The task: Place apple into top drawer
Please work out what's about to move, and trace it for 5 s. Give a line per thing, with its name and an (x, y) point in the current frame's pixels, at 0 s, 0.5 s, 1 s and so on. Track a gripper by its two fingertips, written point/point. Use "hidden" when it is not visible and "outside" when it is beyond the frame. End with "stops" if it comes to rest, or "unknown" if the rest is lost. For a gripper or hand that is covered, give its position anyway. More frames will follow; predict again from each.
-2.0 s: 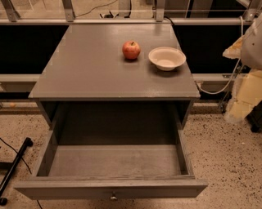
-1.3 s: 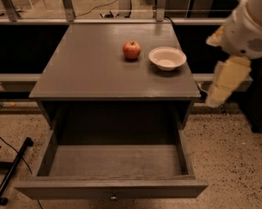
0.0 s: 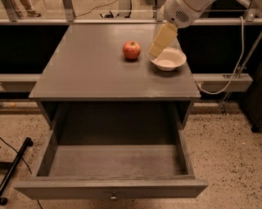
red apple: (131, 50) (131, 50) (131, 50) (131, 50) (131, 50) (131, 50) (131, 50) (131, 49) (131, 45) (130, 41) (134, 44)
robot gripper with yellow fingers: (150, 58)/(159, 11) (135, 46)/(149, 8) (122, 42)/(139, 11) (117, 46)/(133, 17) (115, 49)/(131, 21) (113, 51)/(130, 23) (114, 56)/(131, 27) (117, 56)/(131, 31) (119, 51)/(129, 31) (120, 46)/(127, 31) (124, 49)/(130, 35)

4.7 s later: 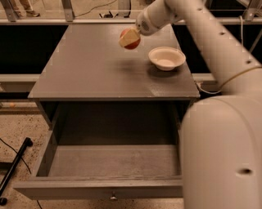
red apple: (130, 39) (136, 46) (141, 53) (140, 79) (140, 102) (144, 123) (146, 136) (146, 142) (145, 142) (145, 147) (147, 165)
robot gripper with yellow fingers: (121, 44)/(126, 31) (126, 52)/(132, 37) (131, 60)/(137, 43) (129, 87)/(136, 69) (129, 112)/(136, 91) (135, 135)/(139, 111) (138, 148)/(140, 124) (139, 155)/(140, 130) (137, 154)/(139, 130) (138, 157)/(140, 126) (141, 167)/(144, 118)

